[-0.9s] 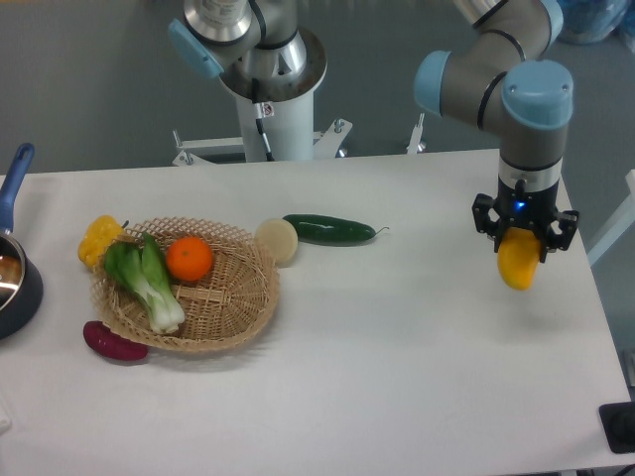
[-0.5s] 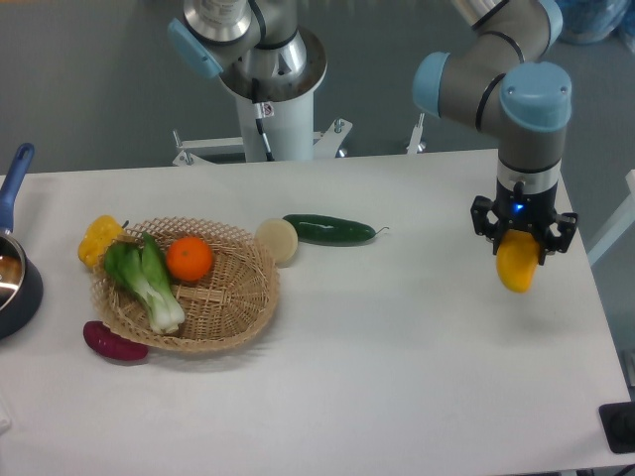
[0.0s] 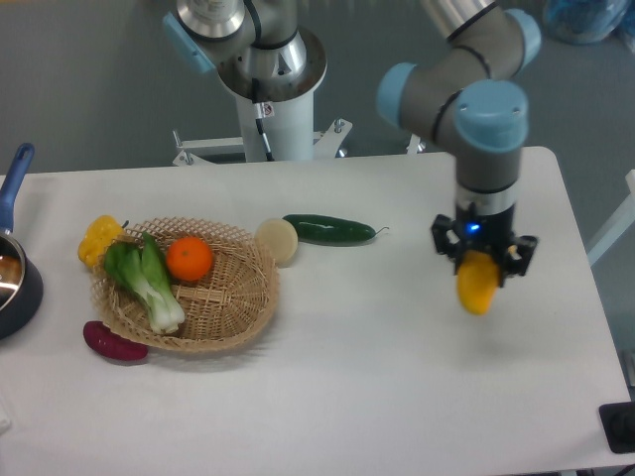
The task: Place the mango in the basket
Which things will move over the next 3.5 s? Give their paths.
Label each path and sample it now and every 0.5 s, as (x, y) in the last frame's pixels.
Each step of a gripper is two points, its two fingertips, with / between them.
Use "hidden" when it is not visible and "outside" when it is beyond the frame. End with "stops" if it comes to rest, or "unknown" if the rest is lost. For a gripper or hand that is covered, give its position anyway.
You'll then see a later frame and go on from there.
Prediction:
yellow mango: (478, 280) (365, 286) (270, 286) (215, 298) (222, 314) (223, 308) stops
gripper: (512, 278)/(479, 270) (385, 300)/(358, 286) (284, 300)/(261, 281) (215, 316)/(194, 292) (212, 326)/(182, 292) (261, 300)/(219, 276) (421, 232)/(365, 223) (542, 194)/(484, 183)

